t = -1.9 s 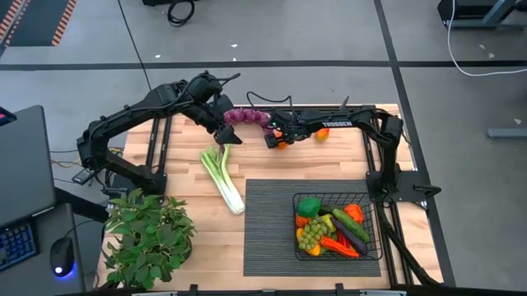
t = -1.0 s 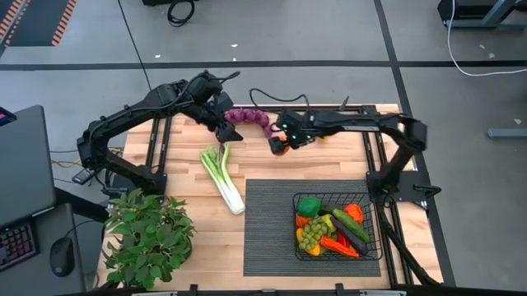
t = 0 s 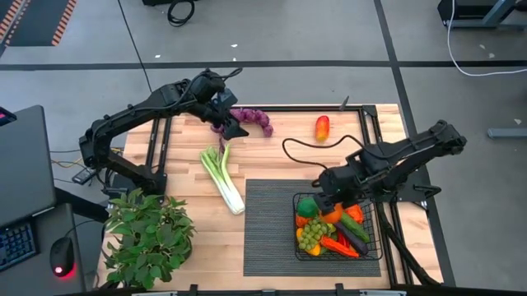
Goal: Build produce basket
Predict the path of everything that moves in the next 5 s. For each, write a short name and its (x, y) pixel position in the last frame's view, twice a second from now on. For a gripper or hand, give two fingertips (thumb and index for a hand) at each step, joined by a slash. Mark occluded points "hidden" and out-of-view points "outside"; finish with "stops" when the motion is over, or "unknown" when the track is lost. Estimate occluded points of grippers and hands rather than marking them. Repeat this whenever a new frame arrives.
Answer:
red-yellow mango: (322, 128) (322, 128) (322, 128) (322, 128) (322, 128) (322, 128) (322, 128) (323, 128) (316, 136) (326, 170) (351, 205)
robot's left gripper: (240, 123)/(249, 134) (240, 123)/(248, 135) (239, 125)/(249, 135) (241, 131)/(251, 138) (244, 139)/(255, 145) (244, 139)/(255, 147) (238, 143)/(249, 151) (238, 143)/(249, 151) (238, 140)/(250, 147) (240, 147)/(255, 154) (221, 157)/(241, 160)
robot's right gripper: (323, 215)/(342, 210) (326, 211)/(347, 205) (308, 170)/(328, 167) (319, 135)/(339, 133) (318, 131)/(336, 132) (316, 133)/(333, 134) (315, 135)/(331, 137) (316, 132)/(330, 133) (303, 136)/(312, 135) (323, 183)/(329, 177) (350, 218)/(355, 209)

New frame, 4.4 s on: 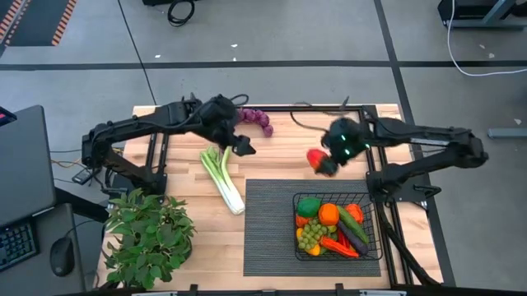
red-yellow mango: (320, 162) (349, 203) (357, 213) (365, 224) stops
green and white celery: (223, 179) (223, 179) (223, 179) (223, 179) (224, 180) (225, 181) (227, 182) (229, 183) (245, 178) (269, 170) (287, 160)
string of purple onions: (241, 124) (241, 124) (241, 124) (241, 124) (241, 124) (241, 124) (242, 124) (243, 125) (249, 127) (259, 130) (263, 131)
robot's left gripper: (241, 144)/(255, 151) (221, 155)/(241, 159) (218, 171)/(239, 172) (221, 185)/(243, 184) (221, 189)/(242, 188) (217, 189)/(236, 188) (227, 198)/(244, 193) (224, 194)/(240, 191) (245, 204)/(253, 204) (271, 190)/(279, 190) (290, 178)/(297, 180)
robot's right gripper: (315, 171)/(321, 166) (346, 213)/(352, 205) (355, 221)/(361, 208) (360, 225)/(365, 208) (354, 219)/(361, 203) (354, 219)/(361, 203) (351, 211)/(360, 196) (348, 209)/(357, 193) (349, 209)/(358, 193) (348, 208)/(357, 192) (354, 215)/(363, 200)

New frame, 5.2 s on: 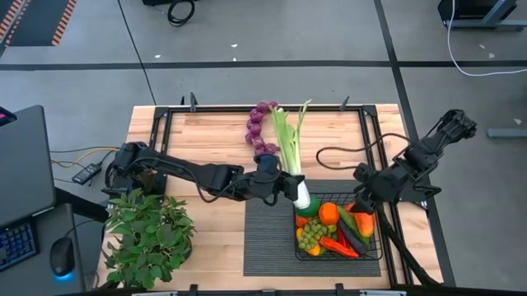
green and white celery: (293, 155) (296, 154) (296, 152) (300, 159) (307, 172) (314, 185) (321, 198) (327, 210) (333, 223) stops
robot's left gripper: (297, 173)/(304, 176) (304, 173)/(310, 174) (304, 172)/(311, 172) (307, 172)/(313, 172) (308, 178)/(314, 180) (301, 206)/(304, 212) (276, 196)/(277, 203) (273, 150)/(276, 156) (262, 133)/(269, 138) (255, 127)/(263, 130) (251, 119)/(264, 123)
robot's right gripper: (351, 211)/(360, 199) (334, 213)/(339, 203) (313, 202)/(319, 193) (299, 199)/(306, 190) (312, 211)/(314, 206) (339, 226)/(341, 221) (359, 241)/(360, 233) (370, 247)/(369, 238) (373, 258)/(374, 240) (366, 243)/(373, 227) (361, 242)/(370, 230)

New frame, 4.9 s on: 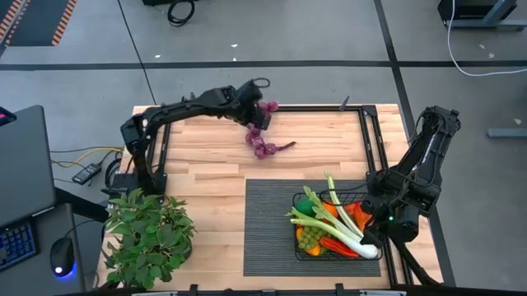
string of purple onions: (263, 131) (262, 131) (262, 131) (261, 132) (261, 135) (267, 139) (282, 153) (298, 175) (314, 197) (320, 205) (324, 208)
robot's left gripper: (253, 121)/(264, 124) (247, 124)/(262, 126) (246, 130)/(261, 133) (248, 132)/(262, 135) (250, 137)/(258, 141) (257, 134)/(265, 136) (277, 152)/(284, 154) (293, 186)/(297, 194) (305, 194)/(308, 203) (314, 199)/(316, 210) (321, 199)/(321, 213)
robot's right gripper: (361, 243)/(370, 230) (358, 239)/(370, 230) (354, 236)/(368, 230) (346, 231)/(361, 229) (340, 224)/(353, 223) (344, 232)/(355, 227) (347, 223)/(353, 217) (356, 234)/(355, 224) (358, 232)/(350, 219) (356, 217)/(353, 201) (358, 213)/(355, 198)

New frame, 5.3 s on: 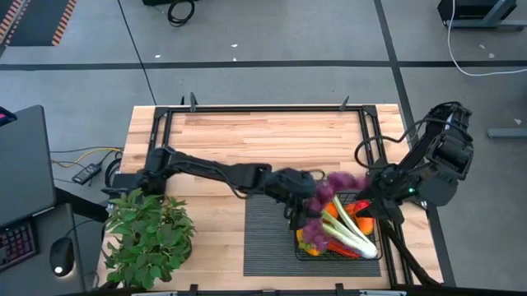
robot's left gripper: (322, 202)/(322, 215) (317, 200)/(318, 217) (314, 194)/(314, 214) (298, 161)/(301, 179) (277, 144)/(280, 155) (269, 143)/(270, 143) (238, 137)/(238, 137) (224, 142)/(224, 142) (215, 148)/(215, 148) (210, 150)/(210, 150) (208, 149)/(208, 149)
robot's right gripper: (357, 215)/(355, 200) (357, 219)/(357, 205) (355, 221)/(356, 207) (345, 195)/(352, 183) (330, 164)/(341, 152) (335, 144)/(344, 138) (336, 141)/(338, 139) (332, 143)/(332, 143) (331, 145)/(331, 145) (328, 149)/(328, 149) (327, 149)/(327, 149)

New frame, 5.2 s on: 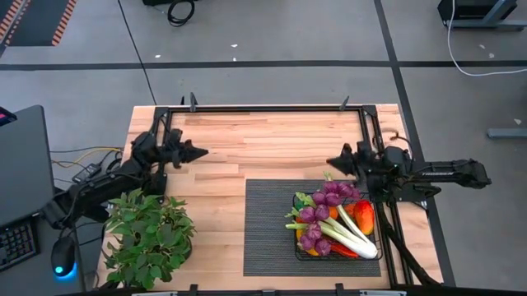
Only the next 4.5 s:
black computer mouse: (63, 257) (63, 257) (63, 257) (64, 256) (66, 244) (67, 236) stops
human hand: outside outside outside outside outside outside outside outside (54, 274)/(42, 250) (80, 239)/(72, 219)
robot's left gripper: (209, 151)/(209, 151) (211, 162)/(211, 162) (211, 159)/(211, 159) (212, 161)/(212, 161) (217, 167)/(217, 168) (217, 167)/(217, 168) (208, 169)/(208, 170) stops
robot's right gripper: (326, 158)/(326, 158) (324, 169)/(324, 169) stops

